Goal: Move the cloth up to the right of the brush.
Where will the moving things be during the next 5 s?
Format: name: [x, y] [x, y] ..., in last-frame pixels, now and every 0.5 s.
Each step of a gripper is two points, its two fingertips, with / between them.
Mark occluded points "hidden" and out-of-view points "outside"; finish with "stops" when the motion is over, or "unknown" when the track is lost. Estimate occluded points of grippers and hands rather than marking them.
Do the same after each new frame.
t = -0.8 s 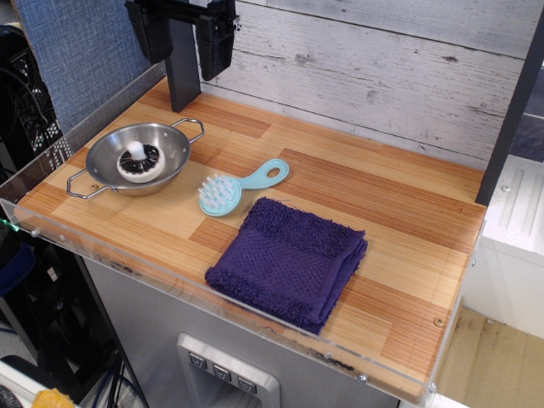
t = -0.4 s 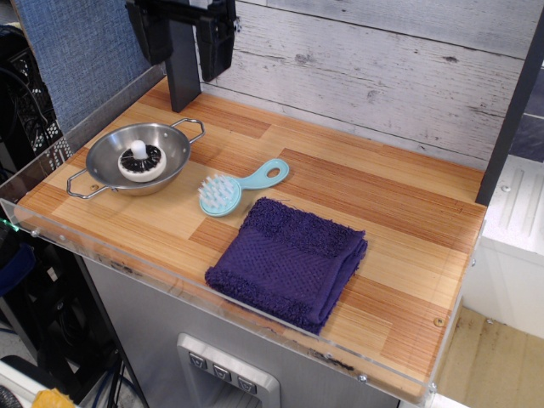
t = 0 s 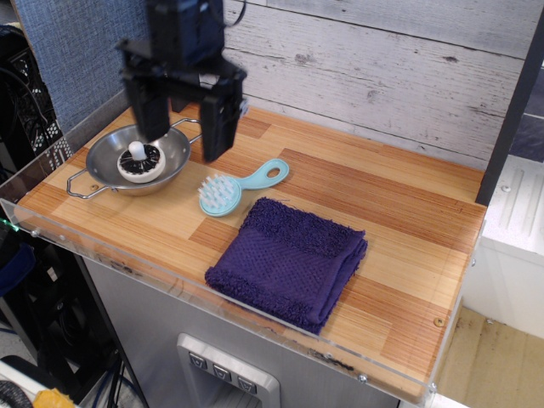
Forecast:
purple folded cloth: [287, 262] [287, 262] [288, 261] [290, 260] [291, 259] [295, 254] [350, 200] [377, 174] [348, 193] [333, 202] [333, 202]
black robot gripper: [154, 139]/[215, 159] [198, 212]/[258, 235] [237, 255]/[294, 283] [267, 254]/[322, 286] [275, 254]/[326, 286] [279, 251]/[327, 282] [333, 198]/[382, 224] [361, 172]/[409, 195] [329, 182]/[377, 214] [304, 176]/[353, 207] [287, 140]/[340, 160]

